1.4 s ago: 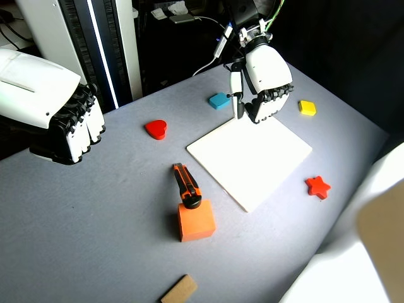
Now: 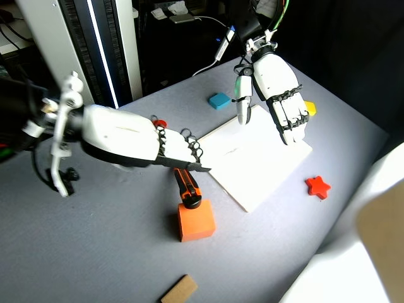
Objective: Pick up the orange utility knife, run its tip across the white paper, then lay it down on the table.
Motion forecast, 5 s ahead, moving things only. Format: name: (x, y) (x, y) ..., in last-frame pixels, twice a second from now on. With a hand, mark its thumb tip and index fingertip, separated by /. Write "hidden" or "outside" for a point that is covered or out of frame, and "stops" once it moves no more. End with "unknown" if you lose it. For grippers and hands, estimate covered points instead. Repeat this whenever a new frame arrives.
orange and black utility knife: (187, 186) (187, 186) (187, 186) (187, 186) (187, 186) (187, 186) hidden hidden (247, 158) (253, 157) (258, 159)
orange cube: (196, 220) (196, 220) (196, 220) (196, 220) (196, 220) (188, 224) (167, 233) (163, 235) stops
left robot hand: (153, 162)/(205, 152) (164, 169)/(213, 158) (175, 175)/(222, 164) (186, 182)/(231, 170) (182, 189)/(223, 177) (181, 190)/(211, 179) (186, 185)/(193, 174) (210, 184)/(208, 174) (254, 182)/(245, 168) (274, 176)/(260, 163) (281, 177)/(266, 165)
right robot hand: (244, 124)/(287, 144) (243, 124)/(286, 144) (242, 125)/(284, 145) (241, 126)/(283, 145) (241, 126)/(283, 145) (241, 126)/(284, 145) (241, 126)/(284, 145) (255, 131)/(299, 148) (274, 136)/(320, 149) (282, 138)/(329, 150) (285, 139)/(332, 150)

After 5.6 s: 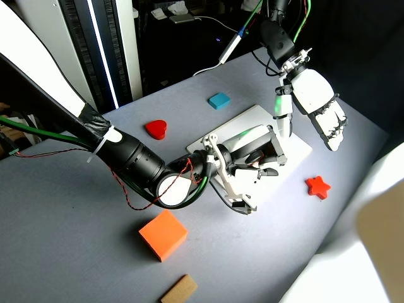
orange and black utility knife: (254, 158) (247, 163) (238, 171) (238, 154) (222, 139) hidden hidden hidden hidden (179, 180) (179, 180)
left robot hand: (277, 174)/(262, 162) (272, 178)/(256, 166) (264, 186)/(247, 174) (266, 169)/(249, 159) (244, 154)/(230, 146) (205, 167)/(201, 159) (178, 180)/(180, 170) (169, 183)/(173, 171) (163, 180)/(179, 167) (159, 174)/(193, 160) (140, 163)/(170, 153)
right robot hand: (285, 139)/(332, 150) (285, 138)/(331, 150) (284, 137)/(329, 151) (282, 138)/(328, 151) (268, 137)/(313, 154) (250, 137)/(293, 157) (231, 135)/(274, 157) (227, 134)/(271, 157) (227, 134)/(271, 156) (228, 134)/(271, 156) (229, 133)/(261, 149)

